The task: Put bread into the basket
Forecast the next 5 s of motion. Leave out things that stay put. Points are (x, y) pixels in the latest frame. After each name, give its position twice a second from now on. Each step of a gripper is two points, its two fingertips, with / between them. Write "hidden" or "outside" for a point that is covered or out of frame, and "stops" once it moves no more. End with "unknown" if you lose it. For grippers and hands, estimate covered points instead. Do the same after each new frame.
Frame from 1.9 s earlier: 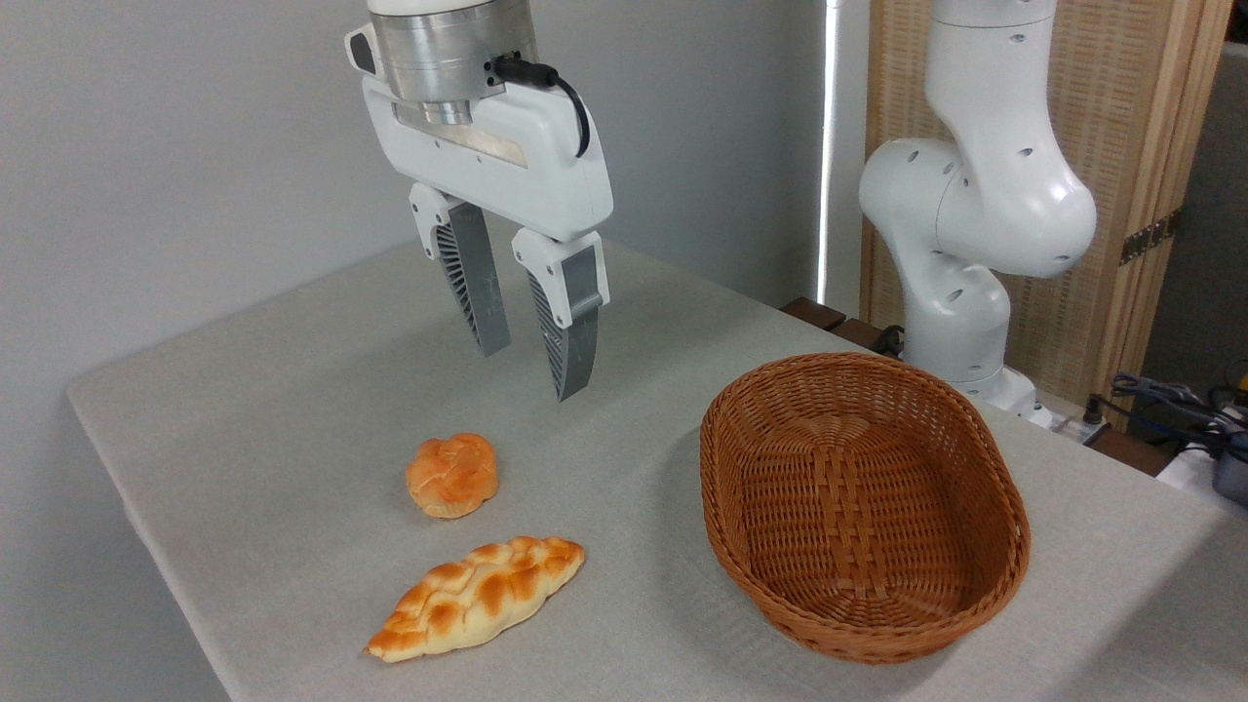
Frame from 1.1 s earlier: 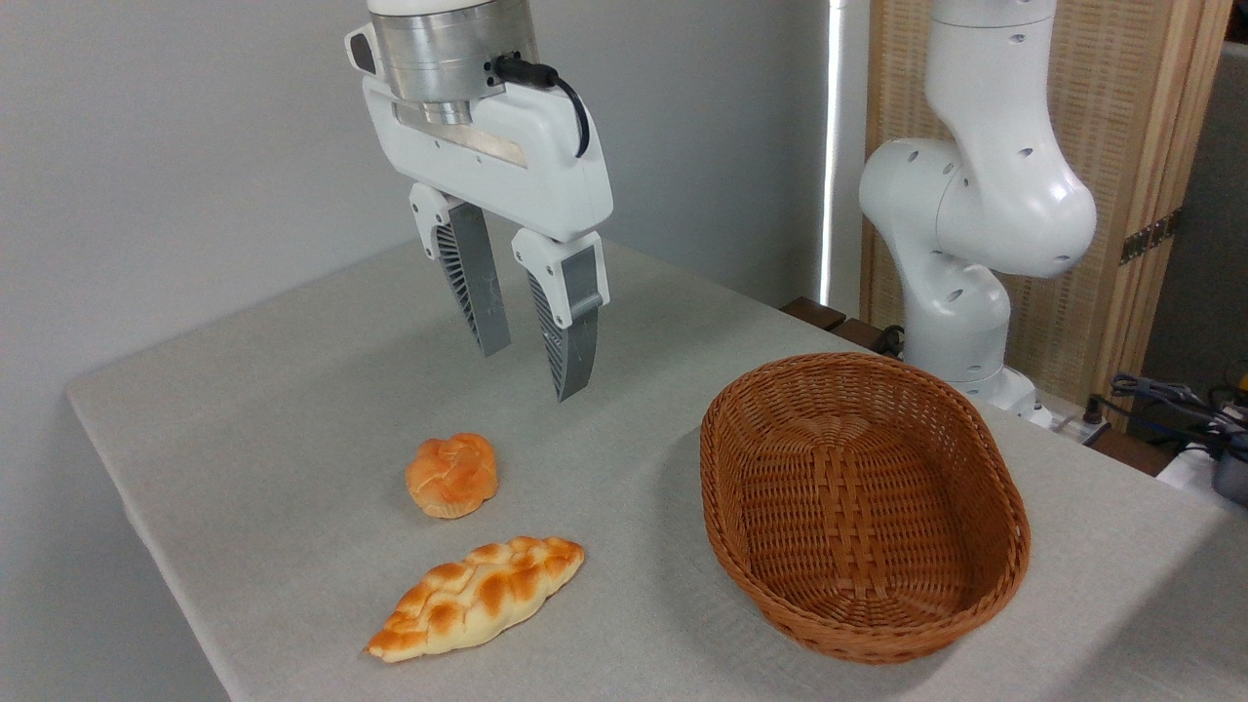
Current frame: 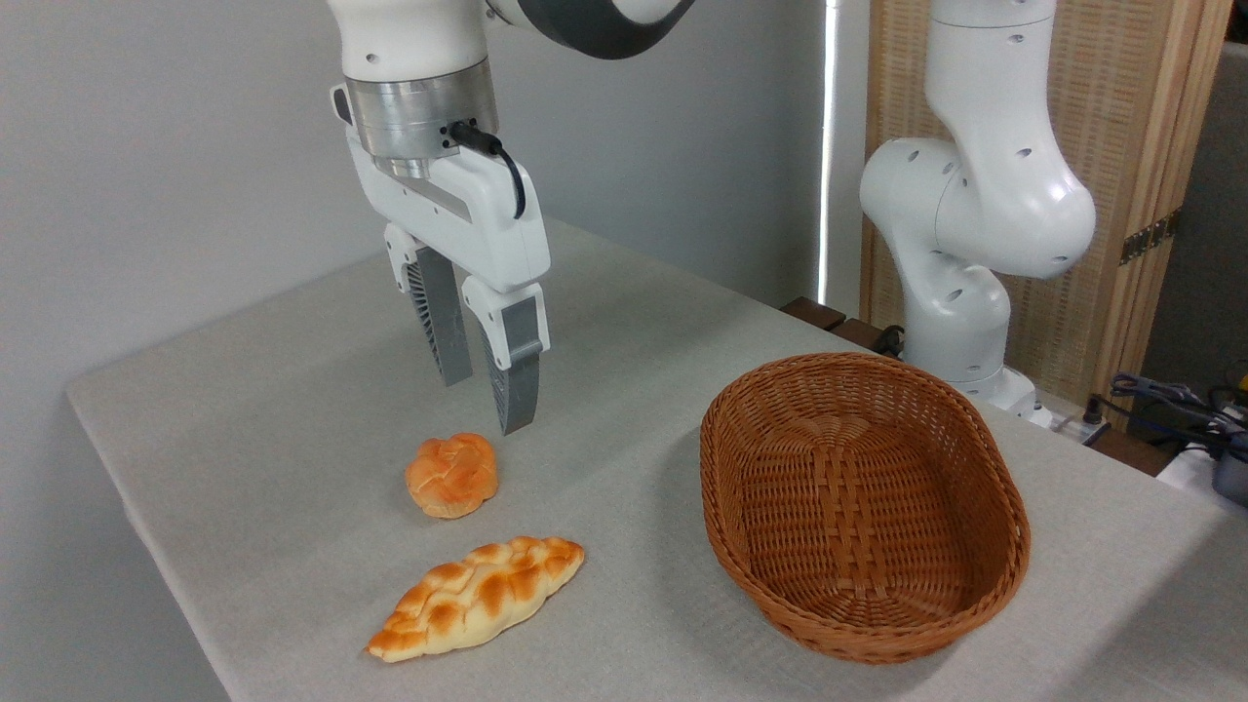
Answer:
round knotted bread roll: (452, 476) (452, 476) (452, 476) (452, 476) (452, 475) (451, 473) (451, 471) (519, 453) (633, 425) (764, 445) (803, 465)
white robot gripper with gray fingers: (456, 382)/(517, 429) (439, 390)/(491, 439) (435, 404)/(483, 455) (431, 418)/(475, 472) (431, 431)/(468, 480) (436, 441)/(463, 476) (441, 450)/(458, 472) (511, 437)/(524, 453) (624, 409)/(637, 425) (759, 427)/(770, 445) (795, 451)/(806, 470)

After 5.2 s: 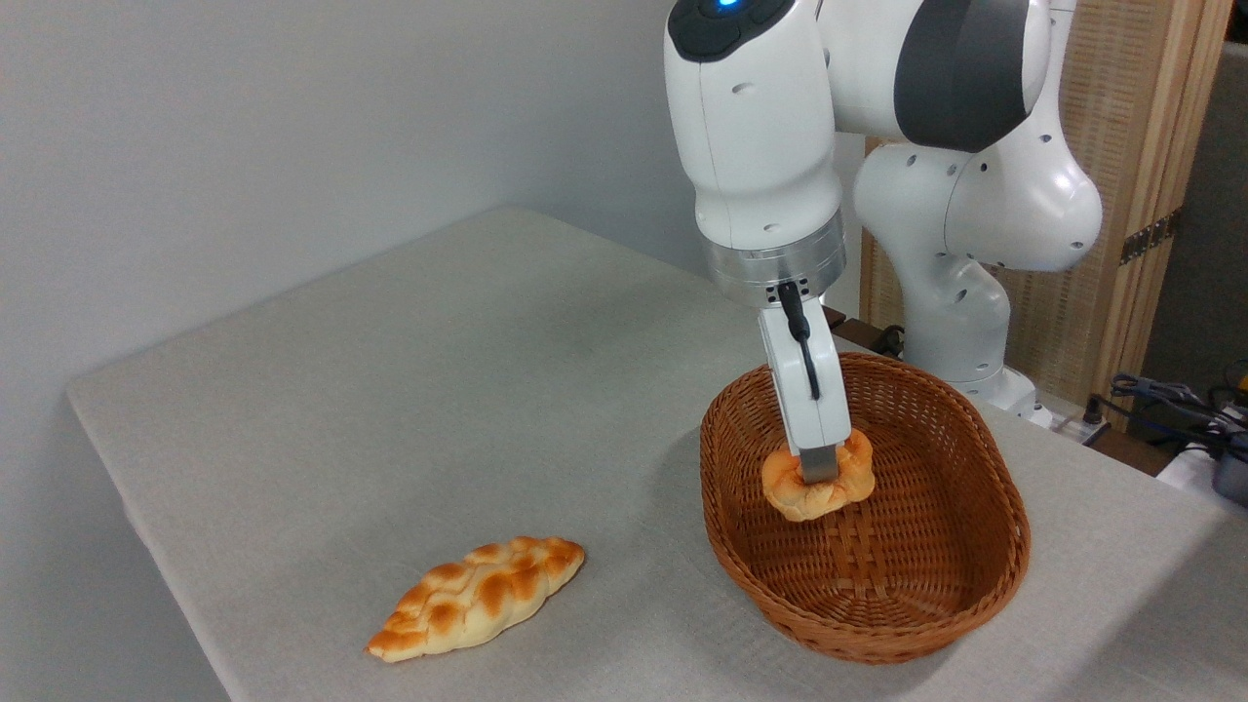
round knotted bread roll: (819, 474) (841, 523) (856, 541) (871, 581) stops
white robot gripper with gray fingers: (809, 460)/(821, 480) (833, 503)/(847, 529) (832, 493)/(858, 543) (793, 465)/(832, 539) (642, 372)/(695, 437) (535, 321)/(597, 379) (513, 332)/(579, 385) (519, 340)/(587, 391) (519, 346)/(583, 395) (514, 345)/(579, 392) (509, 342)/(574, 389)

